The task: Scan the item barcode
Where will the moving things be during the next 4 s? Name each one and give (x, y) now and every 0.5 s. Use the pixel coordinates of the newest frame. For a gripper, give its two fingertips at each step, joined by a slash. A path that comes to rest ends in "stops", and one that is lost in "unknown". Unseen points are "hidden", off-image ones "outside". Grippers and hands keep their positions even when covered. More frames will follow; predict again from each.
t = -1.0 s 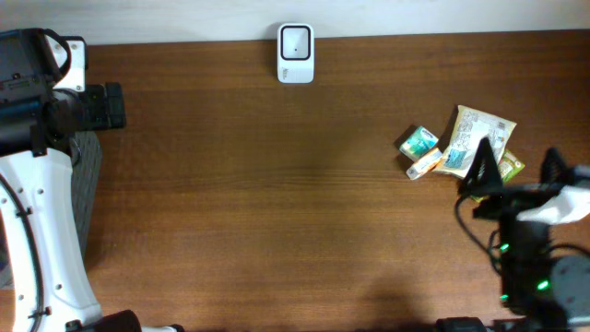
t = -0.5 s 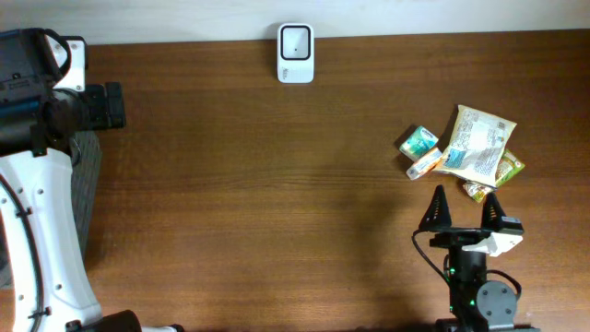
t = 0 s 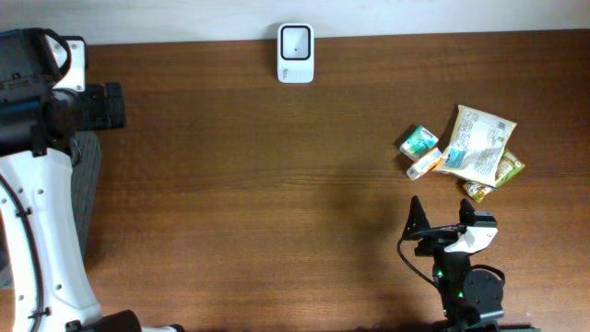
robot's left gripper: (53, 105)/(115, 102) (53, 105)/(115, 102) (90, 107)/(146, 107) (122, 165)/(176, 167) (137, 198)/(190, 201) (127, 213)/(180, 211) (133, 209)/(186, 211) stops

